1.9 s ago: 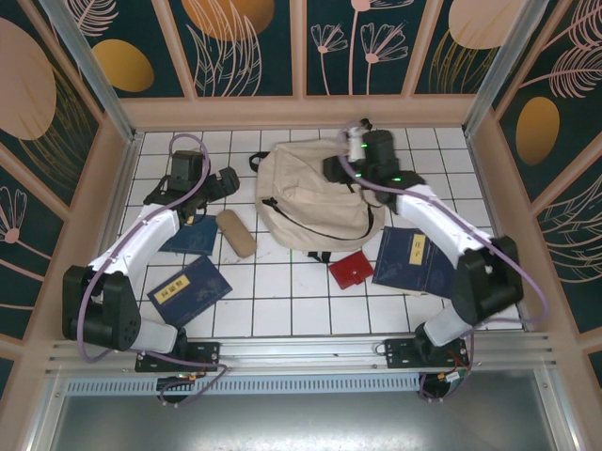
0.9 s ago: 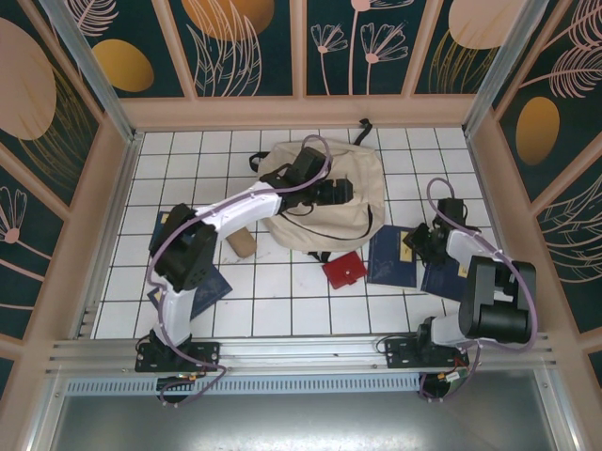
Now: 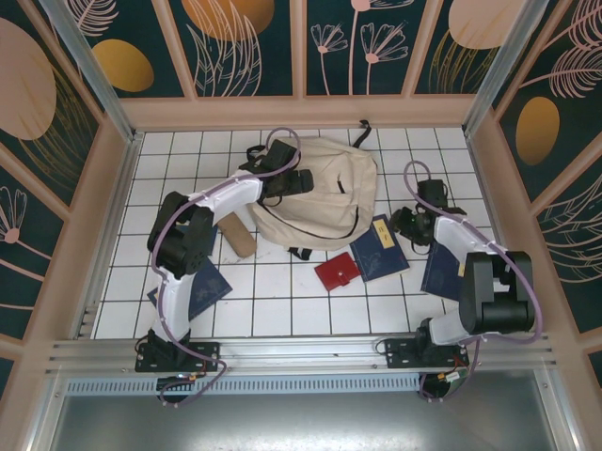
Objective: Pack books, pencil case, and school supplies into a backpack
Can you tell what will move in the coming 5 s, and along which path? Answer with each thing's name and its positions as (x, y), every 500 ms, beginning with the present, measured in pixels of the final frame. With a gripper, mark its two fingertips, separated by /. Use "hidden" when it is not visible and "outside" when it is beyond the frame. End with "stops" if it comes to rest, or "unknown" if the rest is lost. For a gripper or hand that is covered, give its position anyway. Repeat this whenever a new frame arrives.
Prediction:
thick navy book with yellow label: (377, 248) (379, 248) (396, 248) (399, 249) (394, 246) (391, 245) (390, 242) (388, 239) (380, 230) (367, 223) (353, 207)
robot's left gripper: (273, 183)/(299, 178) (306, 183)/(332, 178) (347, 203)/(371, 199) (366, 224)/(383, 223) (366, 232)/(380, 230) (365, 230)/(379, 228) (366, 226)/(374, 224) (364, 229)/(372, 227) (374, 214)/(382, 211) (350, 210)/(357, 208) (327, 184)/(330, 183)
robot's right gripper: (394, 224)/(409, 231) (384, 233)/(401, 238) (411, 238)/(423, 246) (419, 242)/(428, 250) (413, 241)/(419, 247) (410, 240)/(416, 245) (409, 239)/(414, 244) (407, 235)/(411, 241) (390, 232)/(394, 238) (382, 221)/(386, 226) (383, 200)/(395, 210)

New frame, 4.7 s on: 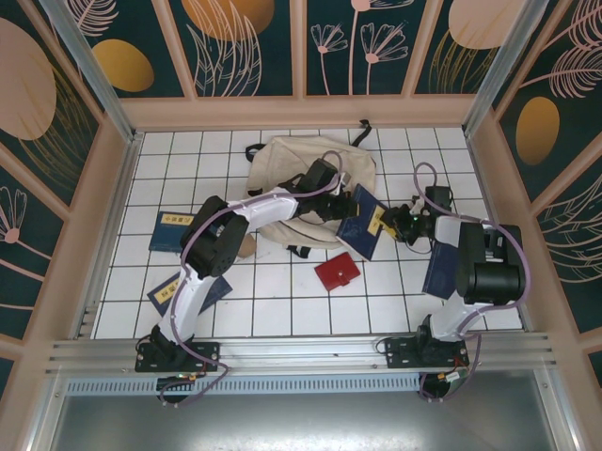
thick navy book with yellow label: (362, 222) (347, 197) (331, 173) (316, 148) (306, 143) (296, 138) (262, 137) (217, 146) (217, 157) (232, 166) (263, 178)
robot's left gripper: (351, 207)/(352, 207) (300, 152)/(302, 151) (294, 147)/(296, 147) (297, 135)/(299, 134) (288, 138)/(294, 132) (284, 151)/(285, 150) (237, 156)/(238, 154) (197, 172)/(199, 170) (198, 177)/(200, 176) (209, 190)/(211, 189) (241, 199)/(243, 198)
robot's right gripper: (381, 219)/(387, 226) (364, 184)/(381, 192) (334, 141)/(345, 147) (324, 138)/(326, 143) (329, 137)/(329, 138) (328, 130)/(328, 131) (313, 175)/(330, 177) (287, 230)/(301, 216) (304, 207)/(306, 205) (308, 134)/(308, 134) (298, 119)/(299, 119)

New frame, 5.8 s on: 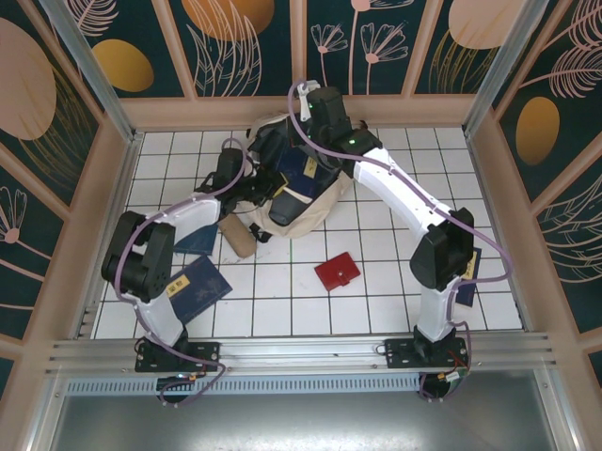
thick navy book with yellow label: (302, 173) (301, 163) (297, 160) (292, 163) (290, 164) (290, 164) (289, 164) (289, 163) (289, 163) (291, 159) hidden
robot's left gripper: (279, 179)/(280, 178) (282, 169)/(283, 168) (278, 162)/(283, 157) (258, 172)/(266, 158) (273, 190)/(278, 184) (278, 193)/(284, 184) (267, 177)/(274, 169) (261, 183)/(270, 173) (261, 187)/(269, 178) (265, 176)/(268, 173) (265, 168)/(269, 163)
robot's right gripper: (292, 116)/(293, 116) (289, 129)/(289, 129) (286, 133)/(286, 133) (290, 134)/(290, 134) (283, 132)/(284, 132) (282, 133)/(282, 133) (280, 140)/(280, 140) (281, 141)/(281, 141) (280, 141)/(281, 141) (274, 146)/(274, 146) (275, 146)/(276, 146)

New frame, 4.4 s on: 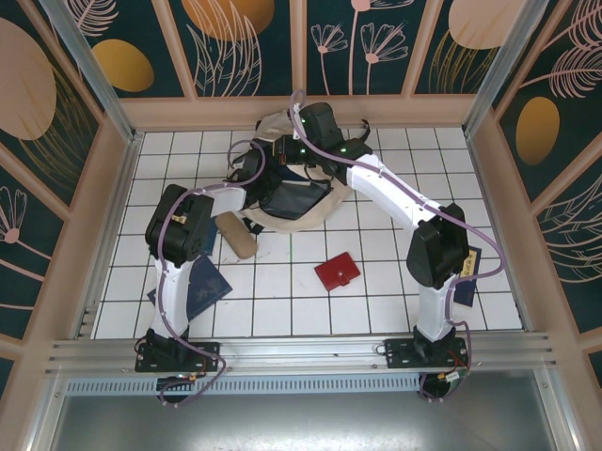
robot's left gripper: (266, 178)/(268, 175) (266, 166)/(269, 163) (257, 181)/(266, 172) (190, 216)/(208, 195) (162, 247)/(186, 223) (138, 266)/(158, 238) (133, 262)/(151, 232) stops
robot's right gripper: (275, 145)/(276, 145) (274, 147)/(274, 147) (299, 143)/(299, 143) (304, 176)/(304, 176) (303, 170)/(317, 171) (221, 210)/(233, 202) (203, 247)/(212, 241) (201, 256)/(207, 251) (203, 261)/(209, 257) (205, 267)/(210, 262) (211, 264)/(211, 264)

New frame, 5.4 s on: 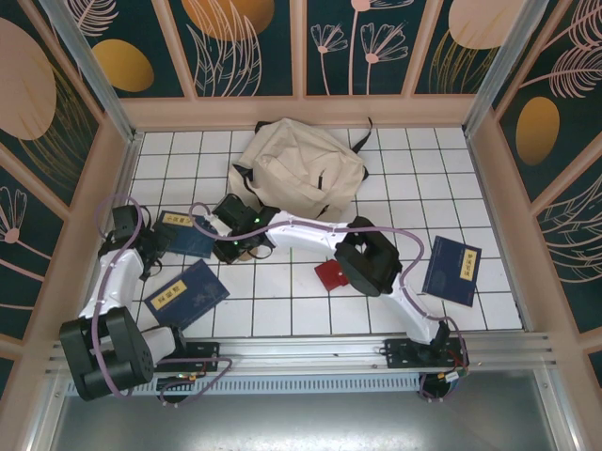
navy book with yellow label: (186, 297) (189, 296) (216, 281) (231, 274) (241, 269) (249, 266) (247, 263) (249, 257) stops
tan pencil case: (238, 236) (238, 236) (245, 232) (252, 232) (258, 232) (264, 232) (265, 227) stops
robot's left gripper: (136, 268)/(155, 239) (168, 284)/(190, 258) (197, 265)/(219, 241) (246, 246)/(271, 228) (222, 262)/(249, 243) (214, 286)/(232, 266) (217, 282)/(228, 269) (220, 269)/(231, 256) (226, 261)/(238, 247) (223, 268)/(236, 253) (223, 271)/(237, 255)
robot's right gripper: (217, 251)/(219, 249) (232, 235)/(244, 228) (259, 215)/(271, 211) (291, 200)/(304, 198) (270, 225)/(281, 220) (264, 248)/(272, 243) (262, 249)/(270, 243) (262, 249)/(270, 244) (262, 253)/(270, 248) (268, 246)/(279, 239) (276, 249)/(292, 240)

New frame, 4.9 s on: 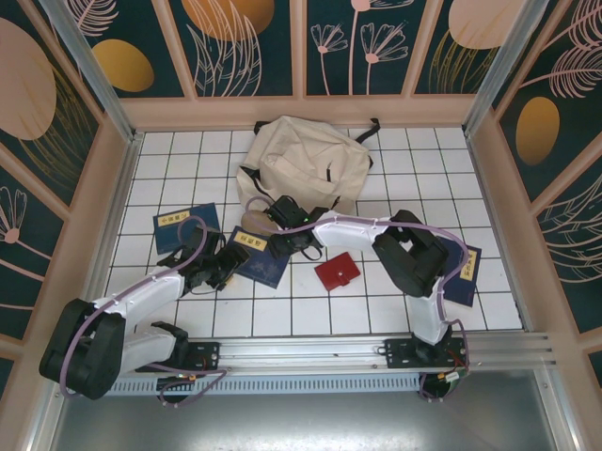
navy book with yellow label: (255, 256) (248, 258) (246, 257) (248, 250) (236, 242) (216, 194) (268, 157) (290, 148) (299, 145) (296, 136) (289, 135)
robot's left gripper: (223, 271)/(236, 255) (223, 271)/(236, 255) (227, 268)/(239, 253) (229, 259)/(235, 252) (230, 249)/(231, 247) (201, 203)/(203, 201) (254, 157)/(256, 156) (281, 149)/(282, 148) (280, 148)/(282, 147) (267, 161)/(270, 148) (264, 150)/(264, 147)
robot's right gripper: (276, 247)/(291, 238) (272, 257)/(281, 252) (274, 257)/(278, 256) (275, 256)/(279, 254) (272, 257)/(277, 254) (277, 215)/(291, 210) (296, 153)/(311, 155) (304, 146)/(309, 152) (311, 145)/(311, 147) (305, 137)/(305, 138) (299, 139)/(299, 141)

